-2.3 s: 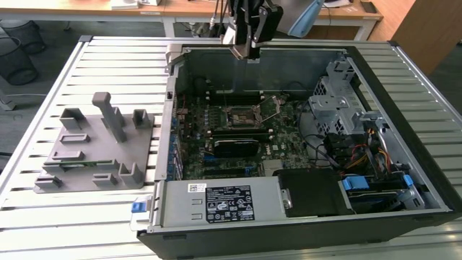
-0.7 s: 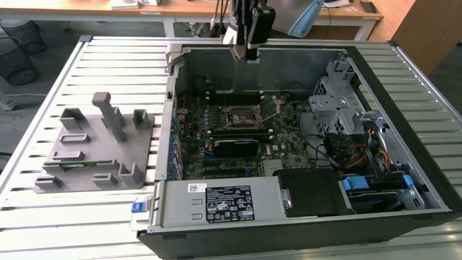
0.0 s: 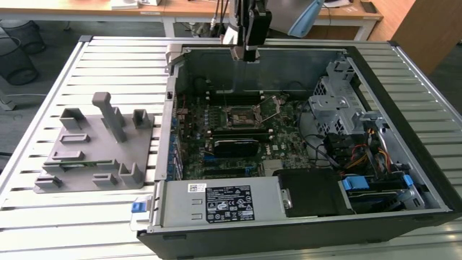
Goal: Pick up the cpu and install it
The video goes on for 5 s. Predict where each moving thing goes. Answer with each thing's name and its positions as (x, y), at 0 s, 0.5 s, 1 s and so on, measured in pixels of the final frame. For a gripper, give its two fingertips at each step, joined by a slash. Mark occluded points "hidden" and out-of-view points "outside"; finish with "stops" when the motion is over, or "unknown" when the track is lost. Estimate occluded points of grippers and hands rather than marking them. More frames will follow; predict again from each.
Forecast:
silver square CPU: (245, 53) (245, 55) (245, 56) (245, 58) (246, 61) (246, 64) (246, 65) (246, 66) (247, 68) stops
gripper: (247, 65)/(243, 52) (248, 67)/(244, 54) (247, 67)/(243, 54) (247, 69)/(243, 56) (248, 73)/(244, 59) (248, 75)/(244, 62) (248, 76)/(244, 63) (248, 78)/(244, 65) (249, 79)/(245, 66) stops

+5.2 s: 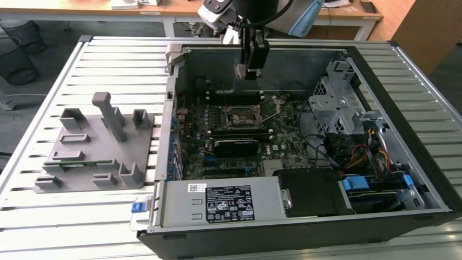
silver square CPU: (248, 71) (248, 73) (247, 75) (247, 77) (247, 77) (247, 78) (247, 79) stops
gripper: (249, 83)/(245, 70) (249, 84)/(245, 71) (249, 86)/(245, 73) (249, 88)/(245, 74) (249, 89)/(245, 75) (249, 89)/(245, 76) (249, 90)/(245, 77) stops

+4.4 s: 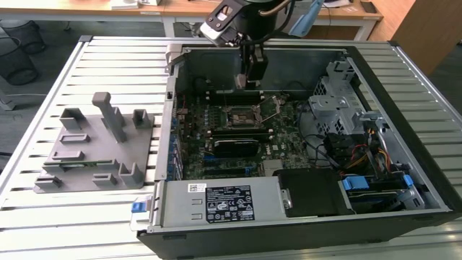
silver square CPU: (247, 82) (247, 82) (247, 83) (247, 84) (247, 84) (247, 85) (247, 86) (247, 88) (247, 90) stops
gripper: (249, 93)/(245, 79) (249, 93)/(245, 80) (249, 94)/(245, 81) (249, 95)/(245, 82) (248, 96)/(245, 83) (249, 97)/(245, 83) (248, 98)/(245, 84) (248, 100)/(245, 86) (248, 102)/(245, 89) stops

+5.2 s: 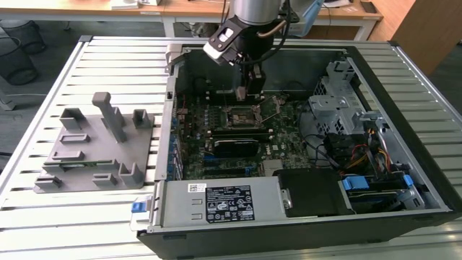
silver square CPU: (248, 94) (247, 95) (247, 96) (246, 97) (246, 99) (246, 101) (245, 103) (245, 104) (245, 105) stops
gripper: (248, 105)/(245, 92) (248, 106)/(245, 93) (248, 107)/(245, 95) (248, 109)/(245, 96) (247, 110)/(244, 98) (247, 112)/(244, 100) (247, 115)/(244, 102) (246, 116)/(244, 103) stops

